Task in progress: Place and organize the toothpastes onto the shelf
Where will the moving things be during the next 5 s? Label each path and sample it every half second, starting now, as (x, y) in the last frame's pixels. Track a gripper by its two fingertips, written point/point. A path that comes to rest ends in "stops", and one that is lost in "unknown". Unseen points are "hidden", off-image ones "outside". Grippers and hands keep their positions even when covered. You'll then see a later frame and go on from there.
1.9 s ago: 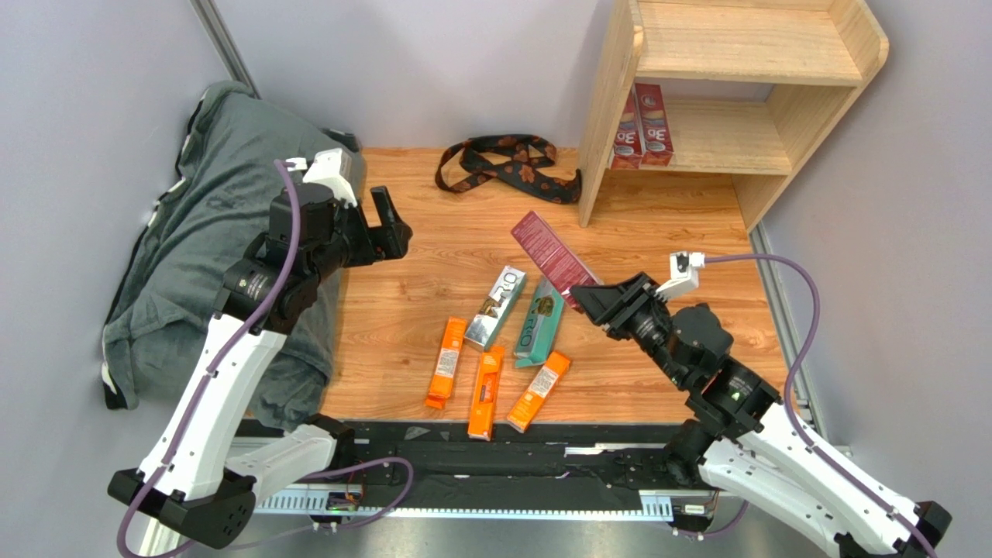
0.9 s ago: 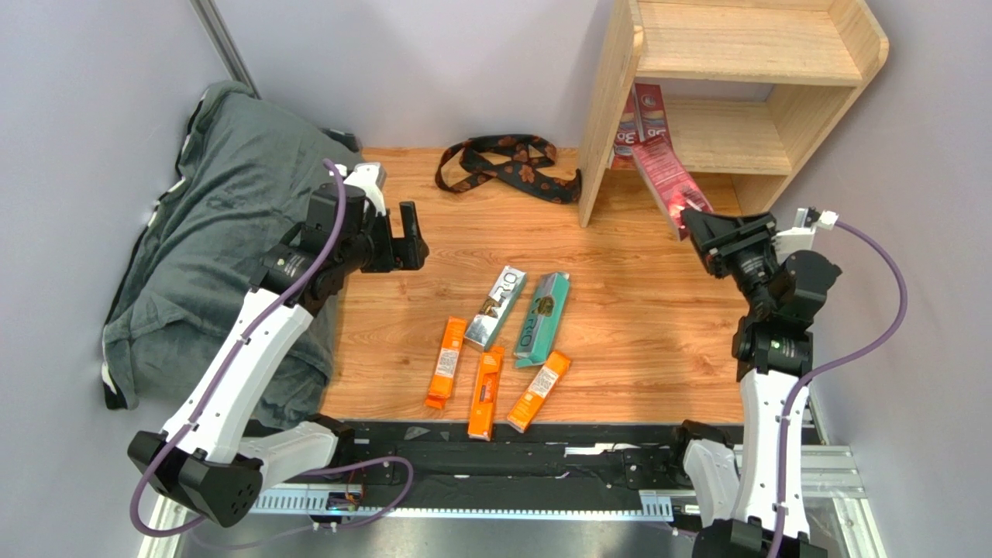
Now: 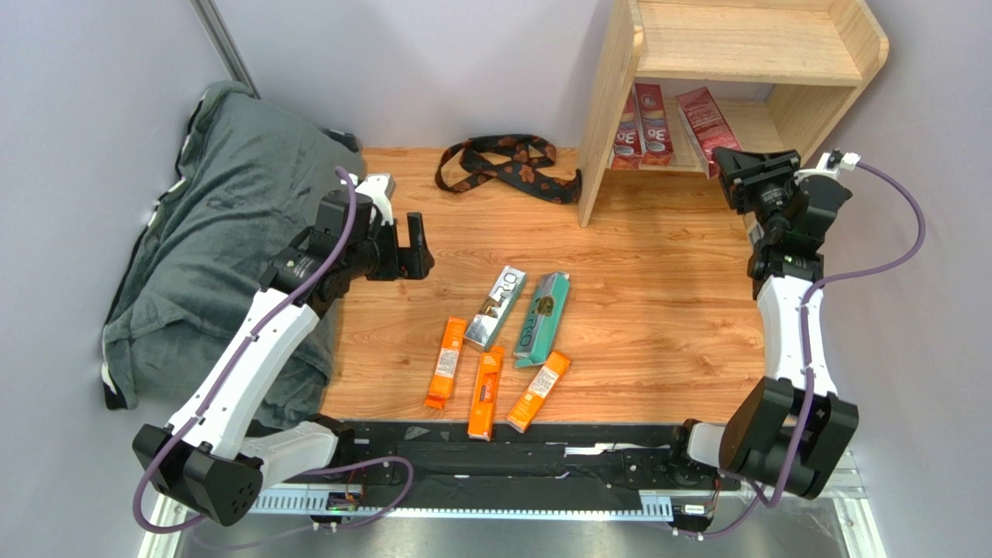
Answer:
red toothpaste box: (711, 135) (707, 139) (692, 129) stops
robot's left gripper: (389, 261)/(433, 261) (388, 265)/(431, 266) (388, 267)/(431, 268) (387, 269)/(431, 270) (388, 269)/(432, 270) (388, 269)/(432, 270) (387, 270)/(430, 271) (393, 274)/(434, 277) (407, 295)/(447, 298) (445, 298)/(483, 310) (480, 290)/(514, 305)
robot's right gripper: (720, 148)/(720, 159) (712, 150)/(712, 162) (692, 141)/(691, 153) (686, 140)/(685, 151) (681, 138)/(681, 158) (674, 142)/(682, 173) (676, 171)/(687, 206) (681, 167)/(695, 199) (604, 231)/(635, 252) (573, 305)/(609, 320) (582, 314)/(618, 330)

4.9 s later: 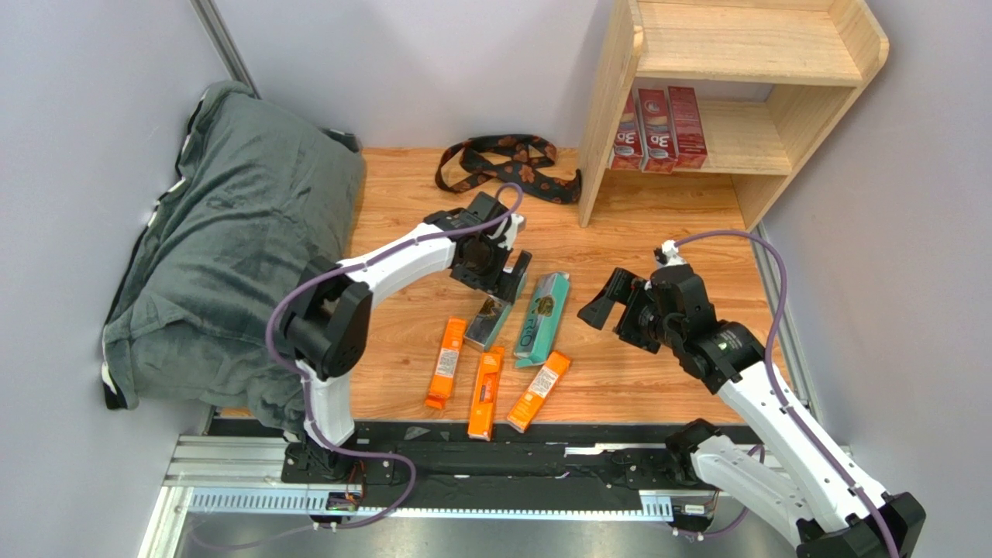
silver and teal toothpaste box: (496, 307) (494, 307) (494, 299) (488, 248) (503, 232) (504, 236) (507, 237) (526, 235) (559, 240) (572, 248) (610, 158)
robot's left gripper: (478, 287)/(513, 302) (489, 301)/(512, 311) (490, 286)/(511, 294) (486, 244)/(502, 237) (508, 232)/(512, 218) (509, 237)/(511, 221) (508, 238)/(509, 222) (504, 247)/(511, 225) (455, 231)/(484, 223) (395, 246)/(437, 245) (397, 263)/(438, 264)
robot's right gripper: (581, 314)/(617, 329) (585, 320)/(621, 337) (580, 321)/(618, 336) (541, 319)/(584, 320) (488, 309)/(536, 300) (494, 292)/(529, 288) (496, 290)/(516, 288) (509, 285)/(529, 285) (547, 280)/(565, 283) (560, 290)/(576, 293) (601, 207)/(615, 213)

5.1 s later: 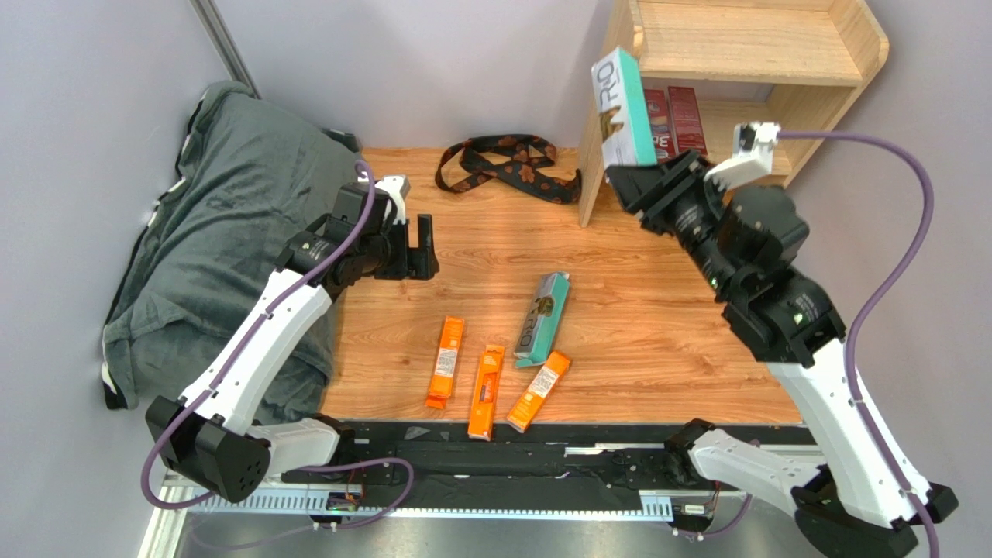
silver and teal toothpaste box: (625, 119) (642, 44) (671, 22) (661, 26) stops
robot's left gripper: (396, 266)/(438, 267) (400, 269)/(441, 270) (403, 274)/(443, 277) (403, 281)/(442, 284) (401, 289)/(441, 292) (401, 289)/(441, 292) (410, 288)/(449, 291) (452, 297)/(487, 304) (504, 303)/(538, 315) (528, 317)/(559, 325) (534, 313)/(564, 321)
robot's right gripper: (612, 169)/(626, 177) (636, 82)/(644, 95) (669, 46)/(671, 62) (658, 48)/(657, 65) (647, 53)/(646, 85) (653, 50)/(654, 90) (648, 122)/(659, 154) (642, 231)/(666, 253) (630, 292)/(654, 315) (628, 304)/(653, 328) (627, 309)/(651, 333)

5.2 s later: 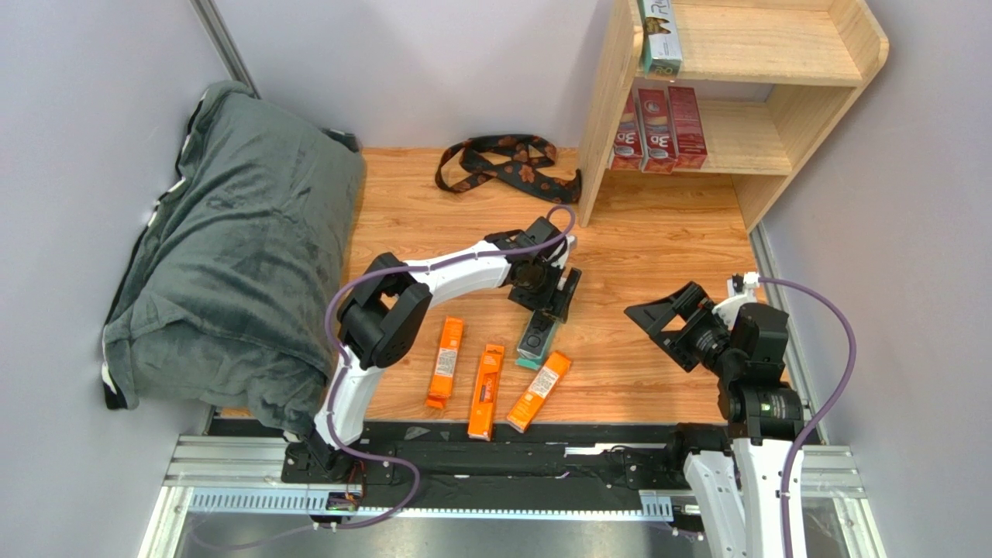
teal toothpaste box: (544, 324) (533, 323) (503, 302) (480, 258) (482, 248) (484, 248) (502, 245) (531, 247) (564, 148) (612, 49) (707, 23)
robot's left gripper: (536, 310)/(566, 321) (532, 306)/(555, 317) (497, 281)/(519, 283) (472, 259)/(483, 245) (483, 250)/(490, 234) (482, 251)/(489, 234) (467, 246)/(484, 226) (394, 239)/(433, 229) (382, 250)/(424, 242) (384, 260)/(426, 254) (388, 270)/(429, 266)
robot's right gripper: (627, 310)/(651, 334) (627, 311)/(651, 335) (623, 302)/(649, 326) (514, 319)/(552, 319) (457, 300)/(497, 292) (471, 287)/(490, 284) (493, 281)/(511, 280) (522, 280)/(539, 280) (523, 206)/(541, 206) (598, 79)/(616, 83) (689, 48)/(704, 57)

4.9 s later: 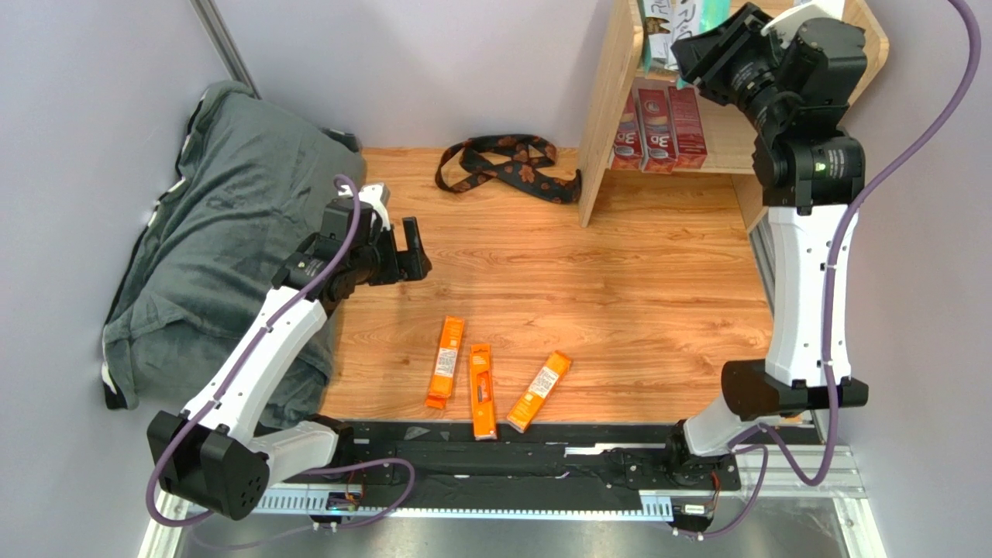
teal toothpaste box: (701, 23) (734, 23) (706, 36) (711, 42) (709, 44) (715, 46) (704, 43) stops
robot's left gripper: (388, 269)/(429, 265) (390, 273)/(431, 270) (391, 274)/(432, 271) (392, 275)/(433, 272) (393, 275)/(433, 272) (393, 275)/(433, 273) (393, 276)/(434, 274) (394, 276)/(434, 274) (392, 279)/(433, 277) (399, 305)/(440, 306) (422, 336)/(462, 342)
robot's right gripper: (681, 44)/(697, 53) (716, 49)/(729, 60) (687, 60)/(698, 72) (710, 60)/(723, 92) (733, 51)/(753, 84) (745, 27)/(759, 49) (716, 30)/(724, 46) (709, 20)/(716, 37) (720, 27)/(730, 49) (742, 115)/(762, 138) (686, 253)/(705, 272)

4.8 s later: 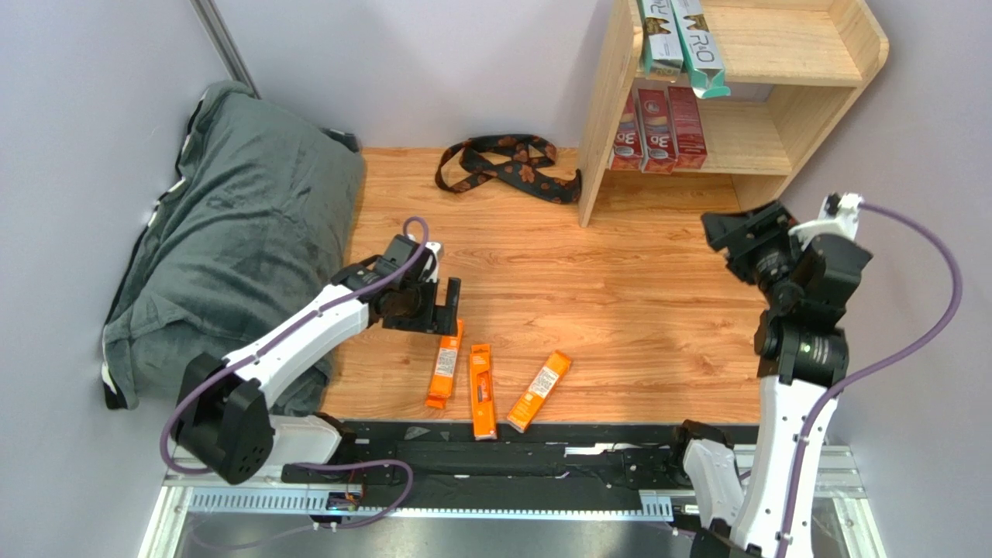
orange toothpaste box with white label: (446, 363) (446, 363) (440, 361) (453, 336) (471, 292) (481, 275) (486, 271) (500, 271) (518, 270) (555, 183) (634, 42)
robot's left gripper: (415, 328)/(455, 332) (427, 342)/(464, 348) (435, 346)/(457, 350) (452, 321)/(469, 324) (469, 278)/(480, 272) (489, 267)/(495, 258) (490, 265)/(495, 256) (475, 268)/(493, 252) (395, 246)/(437, 241) (382, 265)/(426, 262) (388, 276)/(431, 275)
robot's right gripper: (707, 213)/(727, 233) (664, 294)/(682, 312) (638, 299)/(657, 317) (547, 318)/(574, 323) (489, 333)/(518, 325) (476, 322)/(506, 313) (487, 306)/(501, 303) (499, 305)/(513, 303) (518, 300)/(531, 299) (545, 224)/(561, 224) (630, 81)/(648, 84)

